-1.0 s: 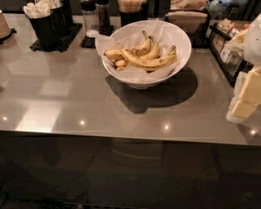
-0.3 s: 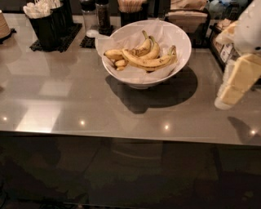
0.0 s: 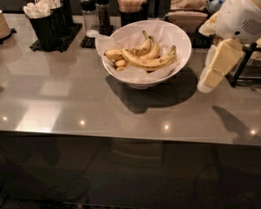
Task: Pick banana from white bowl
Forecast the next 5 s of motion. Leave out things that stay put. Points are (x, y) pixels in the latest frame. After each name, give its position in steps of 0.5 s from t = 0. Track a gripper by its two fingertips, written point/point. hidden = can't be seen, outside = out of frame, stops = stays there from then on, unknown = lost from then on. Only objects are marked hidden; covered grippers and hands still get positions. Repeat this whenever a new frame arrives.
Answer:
robot gripper: (202, 89)/(200, 31) (183, 75)/(181, 25) (173, 71)/(172, 26) (161, 66)/(165, 26) (154, 63)/(160, 27) (149, 61)/(156, 29) (145, 60)/(152, 31) (143, 62)/(151, 36) (141, 65)/(150, 40) (142, 64)/(150, 41) (142, 68)/(150, 45)

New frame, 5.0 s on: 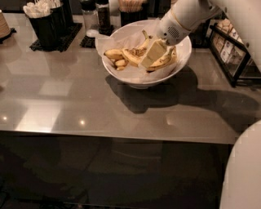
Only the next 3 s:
spotted yellow banana: (149, 60) (149, 62) (150, 62) (150, 59) (152, 55) (158, 49) (168, 51)
robot gripper: (142, 68)/(150, 45) (144, 74)/(151, 53) (146, 78)/(153, 58) (147, 72)/(153, 60) (148, 69)/(153, 58) (155, 63)/(160, 53) (167, 65)/(171, 53)

